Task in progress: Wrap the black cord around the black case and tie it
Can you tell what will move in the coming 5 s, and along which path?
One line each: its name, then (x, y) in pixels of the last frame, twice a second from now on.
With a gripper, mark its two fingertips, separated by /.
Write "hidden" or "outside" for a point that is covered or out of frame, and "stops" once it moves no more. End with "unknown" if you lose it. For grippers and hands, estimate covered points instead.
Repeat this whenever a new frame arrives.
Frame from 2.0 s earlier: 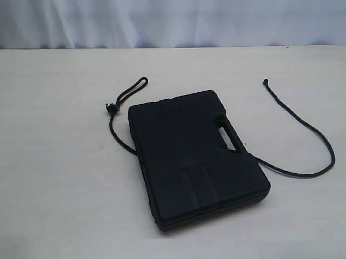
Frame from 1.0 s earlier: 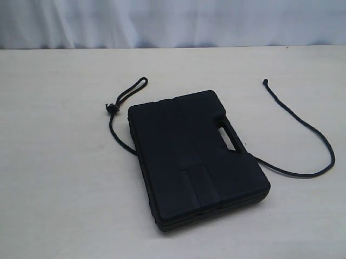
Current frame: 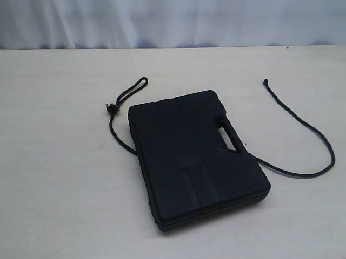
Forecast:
black plastic case: (196, 158) (196, 158) (196, 158) (198, 155) (205, 142) (212, 129) (221, 119) (229, 111) (219, 112) (218, 113) (216, 114)
robot's left gripper: outside (12, 92)/(12, 92) (56, 152)/(56, 152) (67, 142)/(78, 150) (72, 126)/(86, 133) (96, 104)/(110, 110) (117, 111)/(128, 116) (135, 107)/(145, 113) (186, 121)/(194, 131) (186, 115)/(195, 124) (188, 113)/(197, 123)
robot's right gripper: outside (304, 108)/(307, 108) (241, 128)/(258, 123) (222, 140)/(240, 136) (229, 109)/(237, 108) (214, 71)/(226, 70) (218, 64)/(231, 59) (195, 70)/(208, 66) (185, 73)/(198, 70) (184, 77)/(203, 73) (201, 55)/(241, 43)

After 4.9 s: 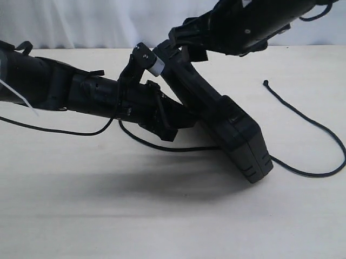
robot's left gripper: (188, 113)/(197, 123) (188, 113)/(197, 123) (188, 113)/(197, 123) (189, 113)/(197, 123) (189, 113)/(198, 123) (187, 109)/(196, 116) (84, 94)/(98, 98) (104, 96)/(117, 98) (114, 104)/(126, 108) (108, 89)/(121, 93) (105, 110)/(118, 112)
robot's right gripper: (187, 53)/(227, 48) (260, 136)/(295, 103) (246, 179)/(276, 146) (217, 177)/(257, 136) (220, 157)/(261, 120) (220, 134)/(247, 116) (227, 136)/(255, 122) stops

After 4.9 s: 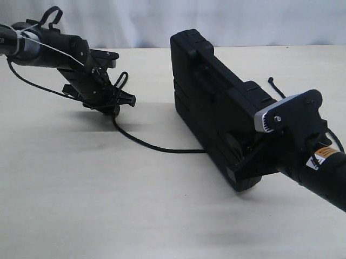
black plastic case: (220, 110) (222, 110) (222, 110) (220, 110) (219, 109) (208, 111) (211, 114) (212, 114) (212, 122) (214, 125) (214, 125)
black cord: (224, 133) (222, 126) (230, 131) (235, 137) (236, 140) (239, 135) (242, 135) stops
robot's left gripper: (104, 112)/(117, 114) (109, 103)/(113, 104) (122, 110)/(125, 114) (146, 121)/(148, 126) (146, 115)/(150, 120) (161, 103)/(165, 106) (160, 100)/(164, 103) (186, 106)/(190, 110) (183, 99)/(187, 103) stops
robot's right gripper: (227, 137)/(255, 123) (228, 136)/(256, 125) (230, 134)/(259, 125) (230, 136)/(258, 124) (229, 135)/(257, 120) (225, 141)/(252, 122) (231, 163)/(259, 142) (229, 169)/(256, 147) (204, 193)/(247, 162) (223, 117)/(270, 107) outside

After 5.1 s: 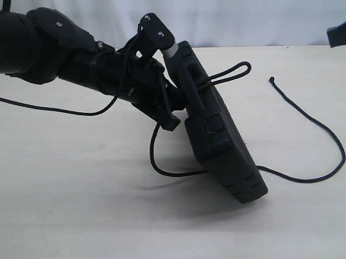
black plastic case: (214, 125) (215, 126) (216, 126) (216, 126) (211, 132) (189, 156) (185, 161) stops
robot's left gripper: (184, 100)/(187, 105) (185, 103)/(188, 108) (186, 105)/(189, 109) (186, 105)/(189, 109) (181, 96)/(190, 109) (167, 100)/(173, 128) (185, 110)/(194, 134) (196, 123)/(205, 142) (197, 121)/(201, 128) stops
robot's right gripper: outside (278, 13)/(280, 12) (257, 71)/(275, 73) (221, 75)/(244, 83) (226, 73)/(229, 74) (230, 70)/(232, 71) (229, 79)/(231, 79) (229, 79)/(231, 79) (226, 85)/(234, 85) (252, 77)/(272, 75) (258, 76)/(267, 72)

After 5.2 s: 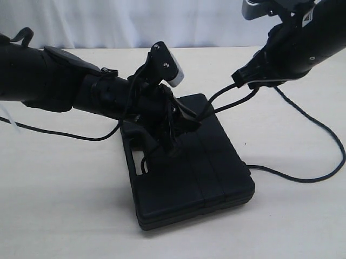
black cord: (243, 138) (242, 139) (242, 139) (242, 139) (241, 138) (241, 138) (243, 139) (236, 141) (229, 143) (228, 144) (226, 142)
robot's left gripper: (196, 120)/(199, 126) (196, 120)/(199, 126) (196, 120)/(199, 126) (196, 121)/(200, 127) (199, 123)/(202, 129) (199, 123)/(202, 129) (199, 123)/(202, 129) (187, 111)/(190, 115) (182, 123)/(183, 125) (182, 122)/(184, 124) (182, 106)/(184, 102)
robot's right gripper: (250, 84)/(259, 80) (235, 96)/(250, 90) (231, 87)/(248, 82) (297, 98)/(314, 96) (284, 101)/(296, 101) (292, 90)/(305, 88) (294, 89)/(296, 89) (276, 123)/(278, 121) (258, 132)/(259, 129) (257, 131)/(258, 128) (258, 125)/(259, 122)

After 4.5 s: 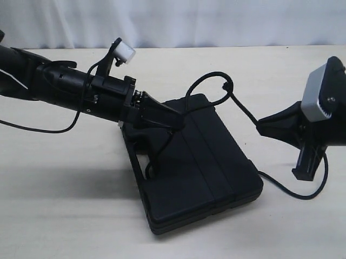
black cord: (228, 144) (226, 142) (223, 140) (221, 138) (218, 133) (215, 126) stops
robot's left gripper: (182, 122)/(184, 124) (182, 106)/(184, 102) (195, 109)/(198, 103) (197, 110)/(200, 104) (197, 109)/(200, 105) (193, 109)/(204, 100) (163, 66)/(171, 55) (186, 59)/(192, 56) (193, 34)/(199, 32) (166, 56)/(176, 57) (165, 54)/(177, 52)
robot's right gripper: (257, 131)/(258, 128) (258, 125)/(259, 122) (232, 120)/(233, 117) (226, 106)/(228, 104) (206, 104)/(208, 102) (205, 96)/(206, 95) (203, 93)/(205, 92) stops

